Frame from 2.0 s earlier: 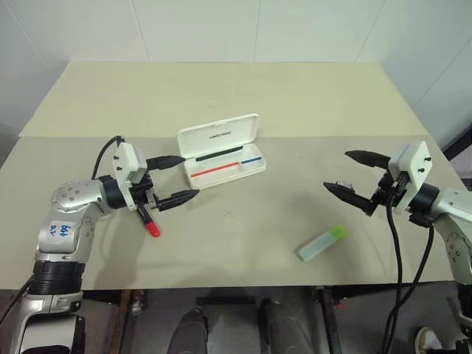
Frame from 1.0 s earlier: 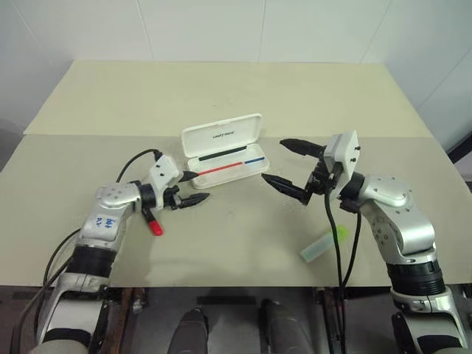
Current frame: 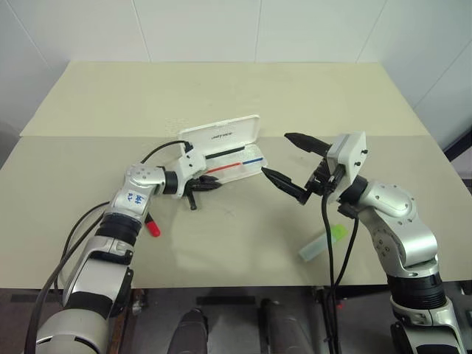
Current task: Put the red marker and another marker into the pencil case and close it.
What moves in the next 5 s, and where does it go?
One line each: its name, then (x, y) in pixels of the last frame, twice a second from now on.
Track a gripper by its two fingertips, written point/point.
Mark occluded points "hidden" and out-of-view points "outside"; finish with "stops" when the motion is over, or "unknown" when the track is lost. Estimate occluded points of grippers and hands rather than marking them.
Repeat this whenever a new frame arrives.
white pencil case: (223, 152) (237, 169) (228, 184) (224, 190) stops
black marker with red cap: (145, 216) (149, 215) (150, 214) (150, 214) (150, 214) hidden hidden (150, 209) (144, 209) (112, 209) (136, 203)
left gripper: (218, 178)/(222, 184) (223, 195)/(226, 201) (214, 211)/(216, 217) (213, 217)/(213, 231) (208, 212)/(213, 231) (185, 210)/(203, 226) (154, 217)/(181, 222) (131, 224)/(164, 219) (136, 217)/(151, 215) (107, 215)/(119, 214) (132, 203)/(143, 208)
right gripper: (284, 134)/(261, 167) (295, 142)/(274, 177) (309, 159)/(290, 192) (311, 162)/(292, 196) (298, 162)/(281, 196) (290, 164)/(275, 197) (288, 164)/(274, 196) (287, 162)/(274, 196) (289, 162)/(274, 196) (288, 161)/(273, 195) (287, 159)/(271, 192)

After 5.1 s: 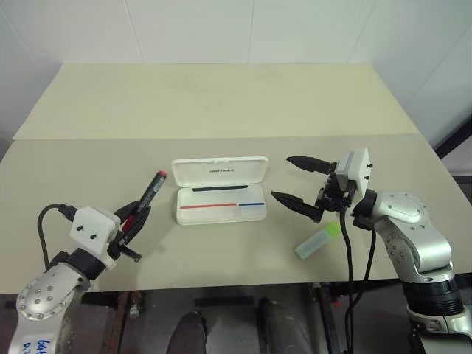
black marker with red cap: (145, 201) (167, 204) (196, 191) (215, 186) (224, 190) (224, 193) (223, 194) stops
left gripper: (140, 201)/(150, 206) (165, 201)/(171, 210) (194, 187)/(197, 197) (213, 182)/(213, 192) (220, 186)/(221, 196) (221, 182)/(223, 200) (224, 182)/(227, 219) (218, 189)/(224, 235) stops
right gripper: (286, 159)/(271, 192) (286, 158)/(270, 191) (290, 159)/(272, 192) (296, 158)/(276, 190) (299, 157)/(278, 190) (300, 157)/(278, 189) (300, 159)/(279, 191) (324, 188)/(307, 219) (338, 214)/(328, 249) (334, 215)/(332, 252) (328, 209)/(334, 245)

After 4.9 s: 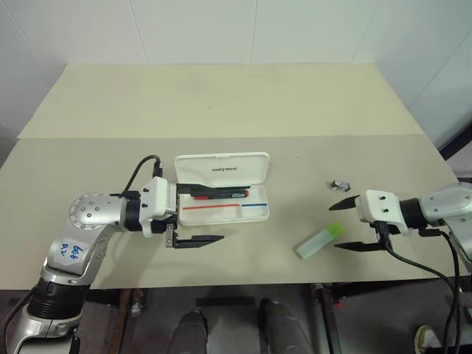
white pencil case: (223, 189) (219, 189) (213, 190) (210, 191) (214, 191) stops
black marker with red cap: (221, 195) (217, 195) (212, 195) (209, 197) (214, 197) (213, 197) (212, 197) (212, 197) (212, 197) (212, 197) (212, 207)
highlighter with green cap: (320, 240) (316, 238) (310, 236) (305, 232) (287, 215) (235, 204) (203, 207) (196, 210) (200, 215) (201, 218) (201, 221)
small grey and white eraser: (340, 185) (336, 183) (324, 182) (322, 182) (333, 183) hidden hidden (332, 184) stops
left gripper: (217, 190)/(224, 237) (217, 190)/(222, 235) (218, 188)/(223, 233) (220, 187)/(223, 232) (193, 192)/(199, 236) (169, 194)/(175, 236) (155, 196)/(162, 236) (154, 194)/(162, 234) (157, 192)/(165, 232) stops
right gripper: (329, 209)/(334, 246) (322, 211)/(333, 243) (318, 219)/(324, 235) (317, 221)/(322, 234) (302, 207)/(303, 223) (254, 196)/(255, 213) (222, 198)/(223, 215) (216, 200)/(216, 216) (218, 205)/(218, 220) (218, 192)/(222, 222) (212, 192)/(215, 223)

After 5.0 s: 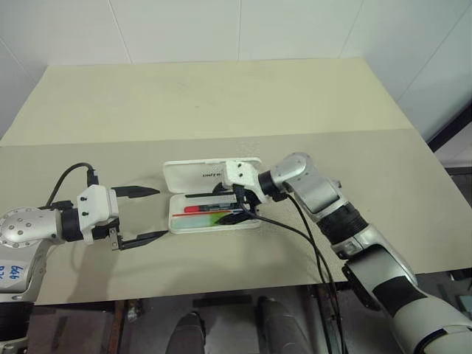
small grey and white eraser: (332, 184) hidden hidden hidden (332, 184) (321, 184) (308, 184) (273, 200) (260, 207) (248, 215) (250, 217)
left gripper: (160, 192)/(169, 231) (166, 191)/(174, 231) (173, 191)/(179, 231) (181, 187)/(188, 226) (189, 182)/(198, 221) (191, 181)/(200, 221) (191, 180)/(201, 220) (192, 181)/(201, 221) (192, 180)/(202, 219) stops
right gripper: (212, 192)/(215, 223) (220, 186)/(219, 218) (232, 184)/(231, 217) (286, 175)/(281, 205) (339, 167)/(330, 192) (323, 172)/(317, 191) (307, 176)/(304, 189) (271, 195)/(269, 205) (258, 196)/(257, 211) (245, 197)/(245, 217) (247, 184)/(246, 216)

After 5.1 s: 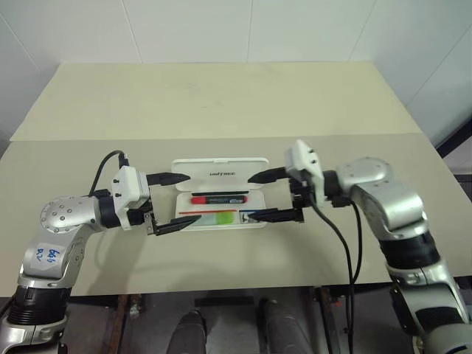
white pencil case: (221, 194) (221, 194) (222, 194) (225, 193) (226, 195) (226, 197) (226, 194) (226, 195) (227, 198) (227, 205) (226, 209)
left gripper: (190, 178)/(201, 216) (184, 185)/(191, 207) (177, 182)/(178, 185) (167, 136)/(169, 140) (185, 151)/(187, 154) (195, 164)/(196, 167) (191, 168)/(192, 171) (180, 149)/(182, 152) (191, 162)/(193, 165) (201, 190)/(202, 193) (211, 208)/(211, 211)
right gripper: (248, 181)/(247, 215) (288, 173)/(282, 210) (301, 185)/(296, 222) (301, 185)/(296, 221) (299, 184)/(293, 220) (299, 186)/(292, 222) (300, 189)/(292, 224) (299, 189)/(290, 224) (298, 189)/(289, 225) stops

